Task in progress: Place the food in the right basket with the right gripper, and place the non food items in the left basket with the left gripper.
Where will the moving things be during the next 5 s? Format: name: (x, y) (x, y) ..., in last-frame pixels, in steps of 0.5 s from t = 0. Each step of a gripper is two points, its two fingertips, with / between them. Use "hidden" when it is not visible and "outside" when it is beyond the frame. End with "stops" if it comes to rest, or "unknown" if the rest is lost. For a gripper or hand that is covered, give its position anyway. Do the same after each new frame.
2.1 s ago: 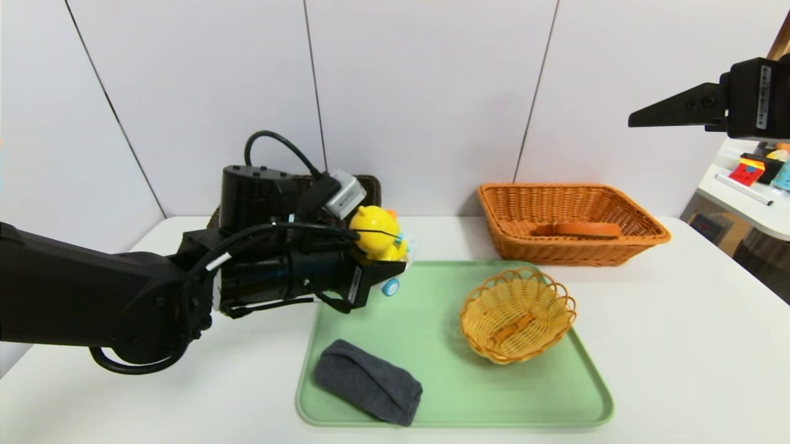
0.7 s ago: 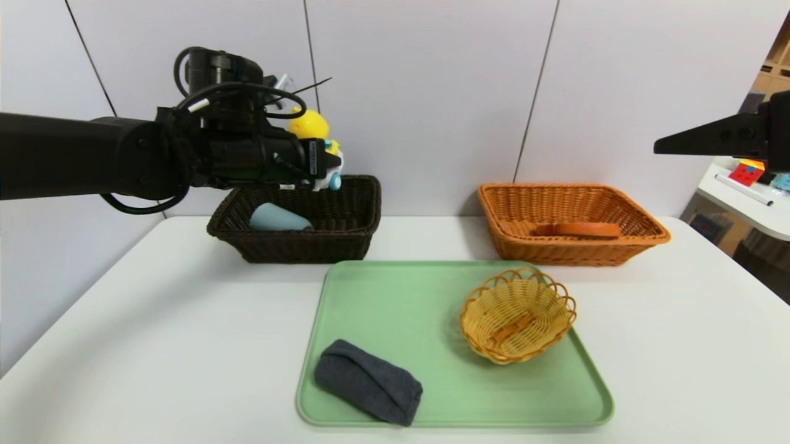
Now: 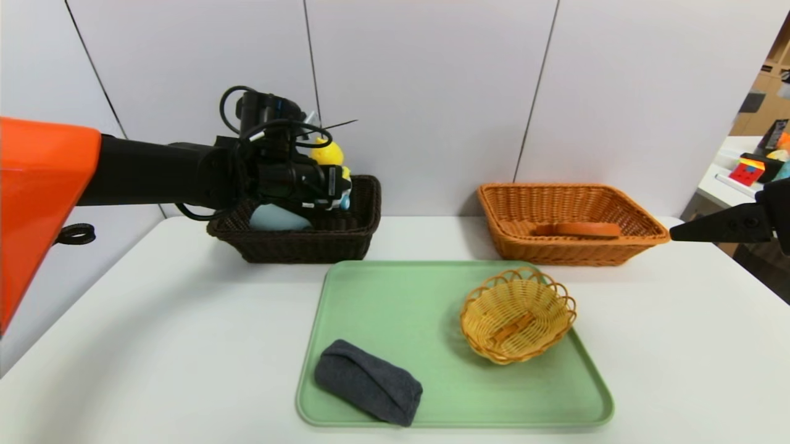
yellow duck toy: (330, 176) (330, 188) (327, 198) (331, 202) (336, 207) stops
robot's left gripper: (328, 187)/(347, 187) (328, 199)/(346, 199) (326, 207)/(344, 208) (325, 210)/(347, 211) (318, 202)/(353, 202) (300, 164)/(345, 171) (307, 191)/(348, 213) (315, 244)/(344, 289) (318, 286)/(342, 351) (323, 304)/(341, 380) (324, 321)/(341, 398)
robot's right gripper: (674, 235)/(752, 225) (675, 232)/(752, 223) (675, 231)/(751, 222) (672, 231)/(749, 221) (666, 227)/(742, 218) (666, 228)/(742, 220) (681, 240)/(758, 231) (692, 249)/(770, 239) (690, 249)/(768, 240) (693, 247)/(772, 242) (708, 251)/(789, 246)

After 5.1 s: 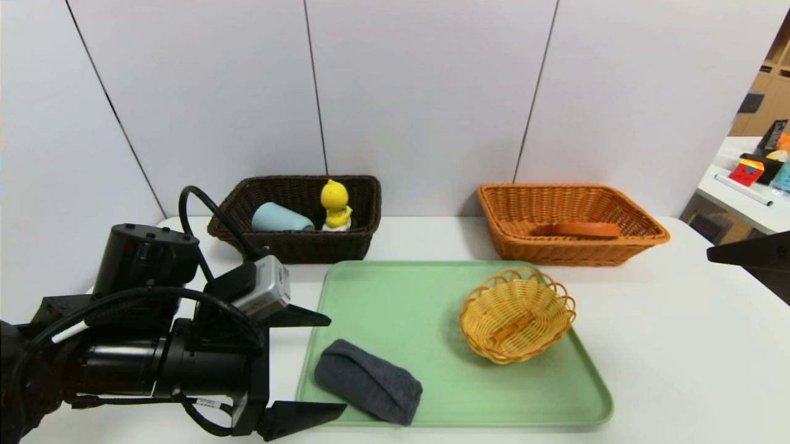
rolled grey towel: (368, 382) (368, 382) (368, 382) (368, 382) (370, 379) (377, 382) (377, 365) (377, 303) (327, 219) (288, 156) (290, 171)
robot's left gripper: (325, 330)/(341, 408) (332, 337)/(348, 411) (337, 341)/(353, 410) (345, 343)/(362, 409) (347, 349)/(364, 415) (351, 364)/(359, 392) (353, 364)/(355, 372) (357, 302)/(361, 308) (313, 200)/(319, 203) (259, 173)/(266, 174) (258, 185)/(264, 185)
robot's right gripper: (711, 256)/outside (713, 256)/outside (711, 255)/outside (717, 257)/outside (717, 256)/outside (714, 257)/outside (714, 258)/outside (715, 269)/outside (715, 292)/outside (713, 295)/outside (706, 273)/(787, 266)

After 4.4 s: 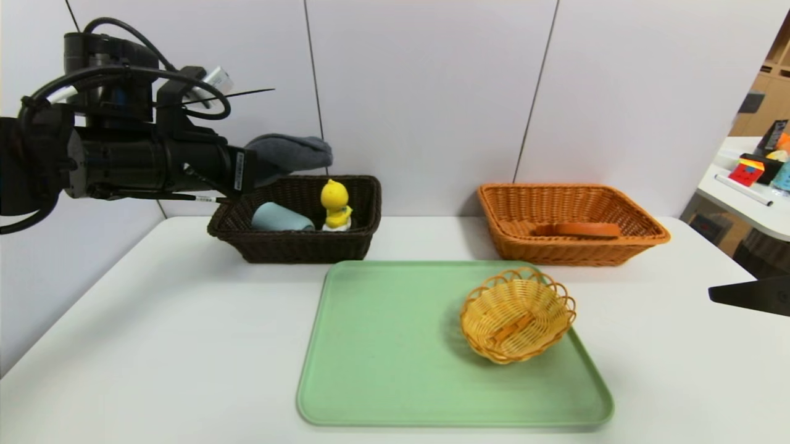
rolled grey towel: (288, 153) (289, 168) (291, 183) (295, 195) (305, 198) (312, 197) stops
robot's left gripper: (267, 171)/(273, 173) (256, 182)/(262, 183) (266, 193)/(272, 193) (266, 198)/(281, 200) (258, 196)/(290, 201) (243, 171)/(285, 178) (180, 173)/(234, 187) (52, 232)/(134, 258) outside/(21, 315) outside outside
robot's right gripper: (713, 295)/outside (708, 279)/(789, 271) (703, 272)/(784, 265) (700, 273)/(781, 266) (695, 272)/(775, 266) (695, 265)/(776, 258) (710, 307)/(788, 287) (736, 352)/outside (788, 366)/outside outside outside

